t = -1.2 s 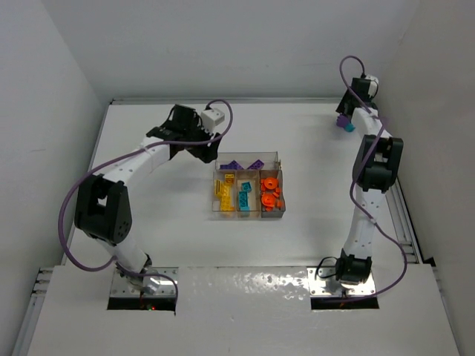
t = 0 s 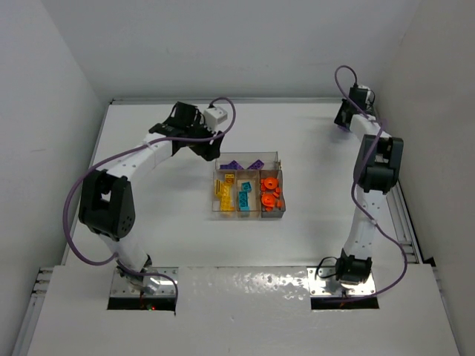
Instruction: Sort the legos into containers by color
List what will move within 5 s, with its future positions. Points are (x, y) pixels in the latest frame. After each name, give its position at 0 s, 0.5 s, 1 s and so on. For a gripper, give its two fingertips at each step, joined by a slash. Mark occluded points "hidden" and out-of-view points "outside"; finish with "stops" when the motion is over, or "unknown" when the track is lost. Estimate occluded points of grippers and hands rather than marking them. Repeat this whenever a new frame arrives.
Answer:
purple lego brick: (344, 125) hidden (239, 131) hidden hidden (220, 142) (220, 142) (220, 142) (214, 139) (201, 137) (199, 135)
rounded teal lego piece: hidden hidden hidden hidden hidden (230, 139) (232, 140) (233, 138) (238, 145) (249, 163) hidden
robot's left gripper: (209, 146)/(219, 155) (215, 143)/(222, 159) (225, 120)/(232, 148) (229, 120)/(237, 147) (233, 131)/(236, 140) (223, 142)/(226, 150) (222, 142)/(224, 151) (224, 140)/(227, 149) (216, 140)/(219, 149) (202, 138)/(207, 145) (201, 136)/(206, 143)
robot's right gripper: (339, 121)/(339, 121) (318, 109)/(319, 109) (246, 124)/(246, 124) (225, 136)/(225, 136) (224, 133)/(224, 133) (229, 138)/(238, 133) (234, 138)/(248, 131) (232, 138)/(234, 137) (251, 130)/(254, 130) (253, 151)/(260, 149) (249, 184)/(256, 182)

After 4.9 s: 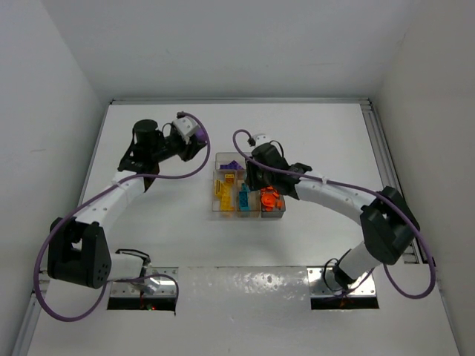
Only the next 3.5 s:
purple lego brick: (199, 135) (208, 138) (222, 144) (235, 157) (244, 162) stops
robot's left gripper: (201, 136)/(206, 143) (203, 142)/(208, 149) (224, 145)/(225, 153) (232, 157)/(232, 164) (233, 147)/(233, 164) (197, 101)/(211, 116) (125, 132)/(154, 136) (125, 158)/(153, 159)
robot's right gripper: (249, 180)/(256, 178) (241, 186)/(259, 179) (262, 155)/(282, 152) (264, 159)/(284, 156) (265, 160)/(286, 157) (290, 154)/(312, 155) (339, 154)/(363, 167) (346, 156)/(369, 174)

